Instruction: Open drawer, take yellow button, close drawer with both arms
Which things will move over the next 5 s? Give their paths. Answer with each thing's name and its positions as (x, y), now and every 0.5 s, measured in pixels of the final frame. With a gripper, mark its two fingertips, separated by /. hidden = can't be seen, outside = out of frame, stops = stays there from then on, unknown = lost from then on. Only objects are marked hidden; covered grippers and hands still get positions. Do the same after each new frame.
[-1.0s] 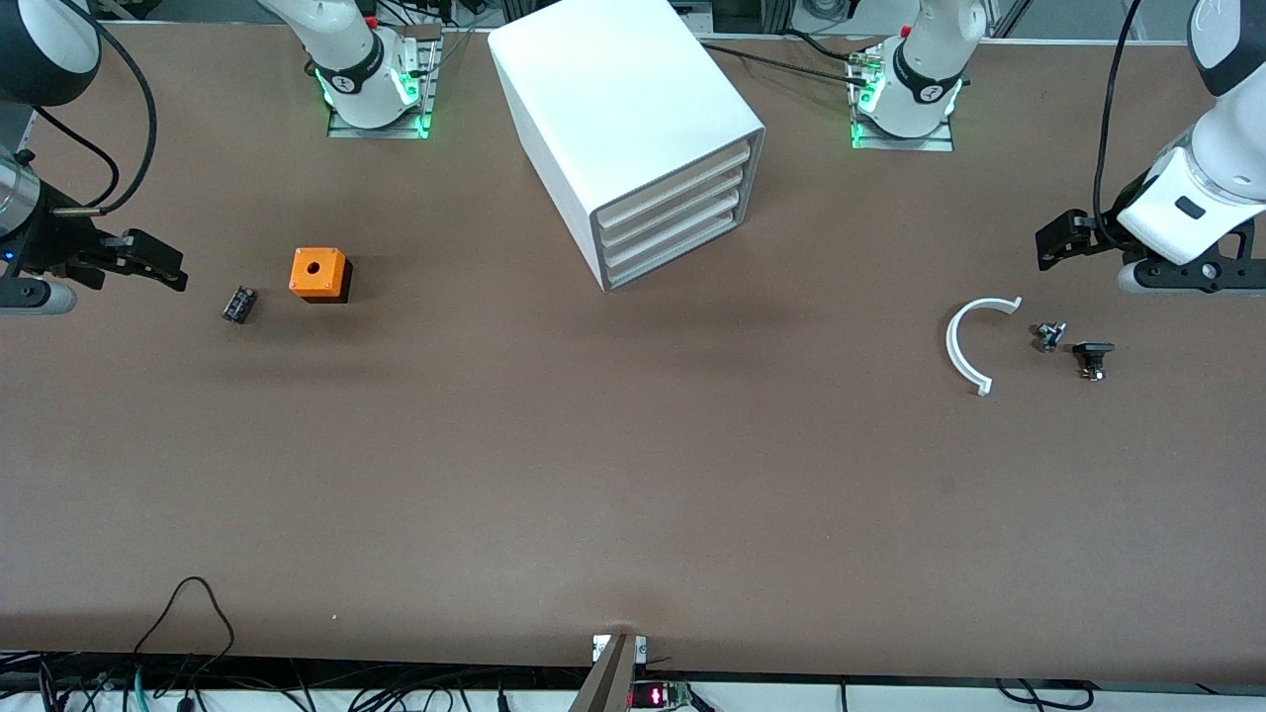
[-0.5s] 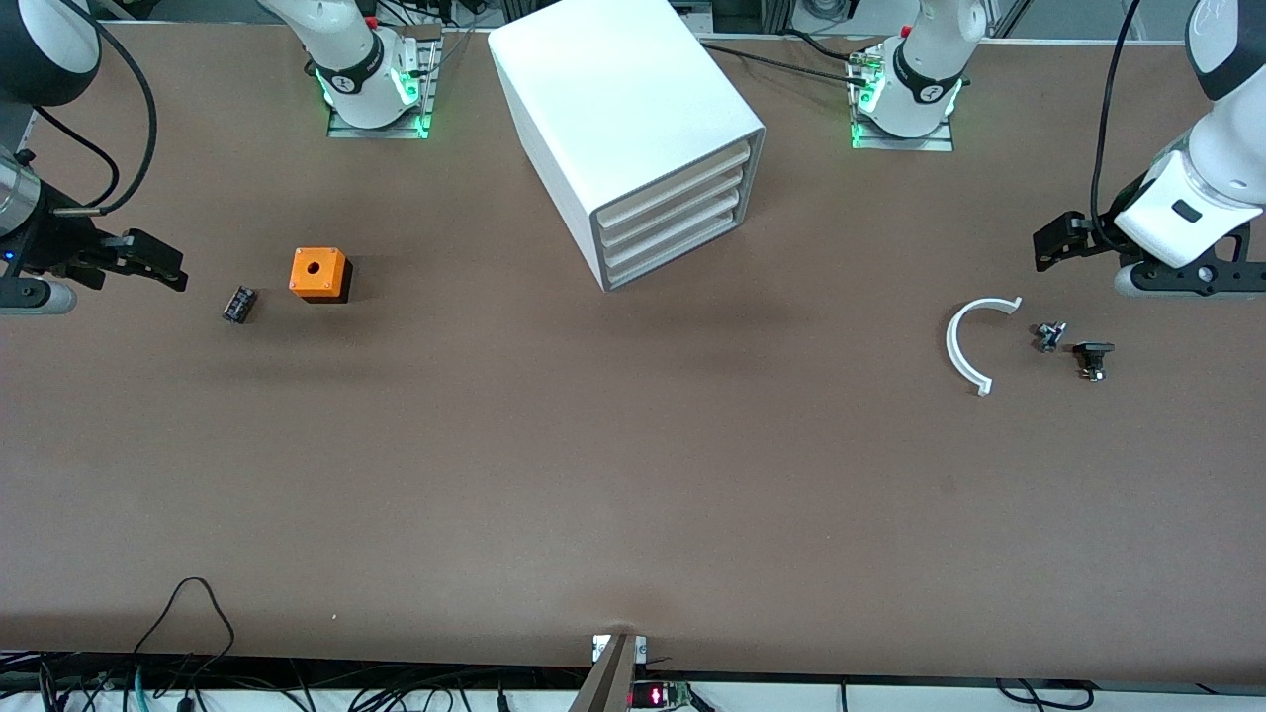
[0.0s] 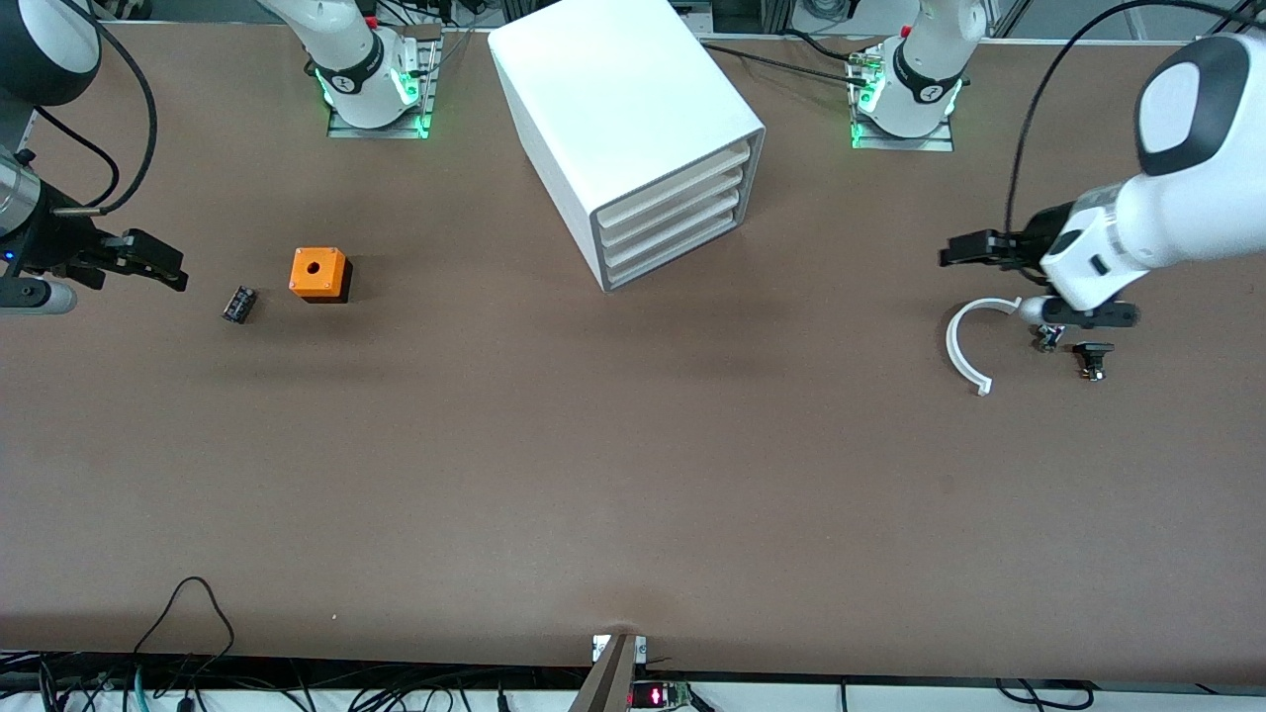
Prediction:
white drawer: (633, 115) (633, 115) (633, 115) (645, 133) (668, 168) (691, 203) (696, 218) stops
robot's left gripper: (940, 258)/(995, 263) (786, 215)/(833, 228) (716, 188)/(757, 199) (702, 169)/(738, 180) (711, 177)/(727, 183) (775, 250)/(786, 255) (798, 271)/(828, 284) (906, 297)/(959, 317) (1008, 278)/(1079, 288) (1037, 270)/(1114, 270) (1037, 271)/(1114, 270)
robot's right gripper: (104, 282)/(180, 284) (105, 282)/(181, 284) (125, 284)/(199, 284) (242, 285)/(316, 272) (321, 290)/(394, 266) (490, 305)/(554, 263) (618, 290)/(666, 236) (680, 261)/(713, 207) (681, 255)/(696, 199) stops

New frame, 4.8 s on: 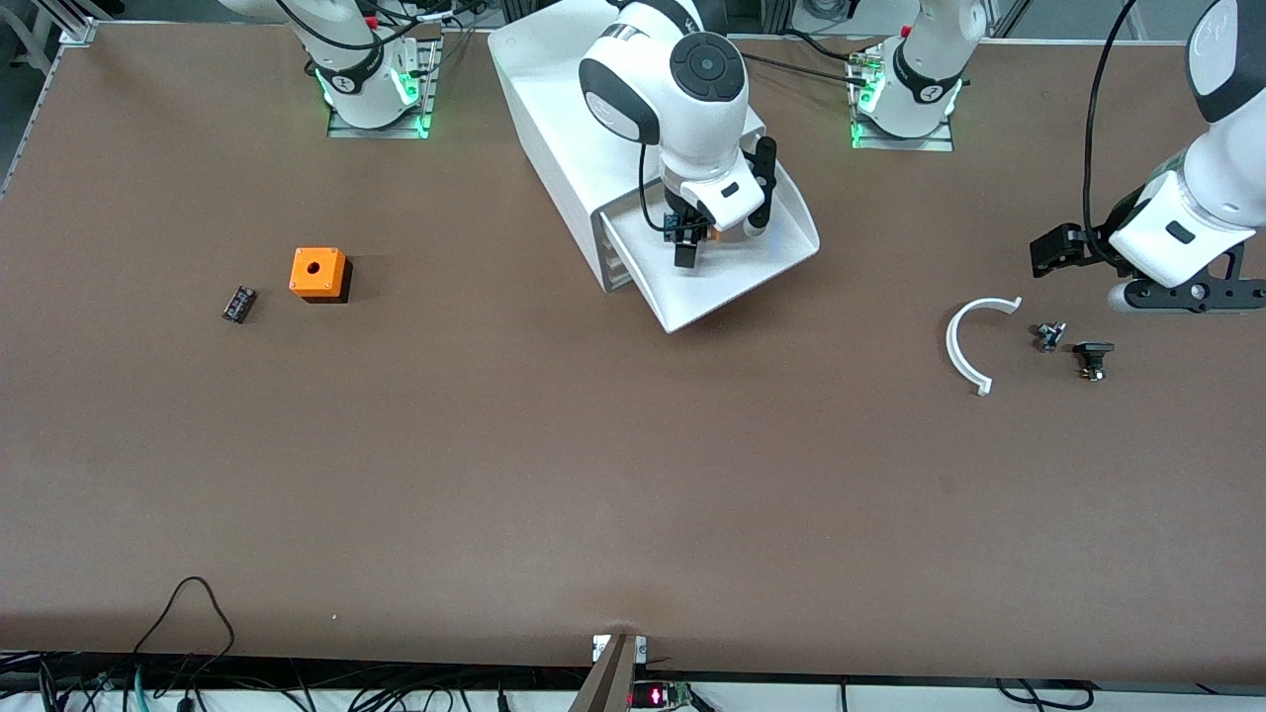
white drawer: (696, 220) (696, 220) (696, 220) (696, 220) (696, 220) (678, 191) (651, 147) (636, 121) stops
yellow button with black body: (694, 229) (697, 227) (699, 224) (687, 234) (543, 324) (412, 374) (321, 382) (289, 384) stops
robot's left gripper: (1037, 270)/(1114, 270) (1036, 272)/(1113, 271) (1024, 283)/(1097, 283) (973, 315)/(1040, 309) (869, 344)/(926, 332) (785, 307)/(838, 292) (710, 241)/(763, 230) (689, 202)/(742, 193) (740, 255)/(794, 241) (916, 290)/(977, 279) (1007, 260)/(1079, 256)
robot's right gripper: (685, 261)/(693, 207) (686, 252)/(691, 214) (691, 243)/(694, 218) (691, 238)/(697, 213) (543, 333)/(565, 314) (330, 394)/(361, 383) (269, 397)/(296, 390) (277, 388)/(302, 381) (251, 391)/(306, 377) (232, 392)/(294, 376) (238, 348)/(307, 345)

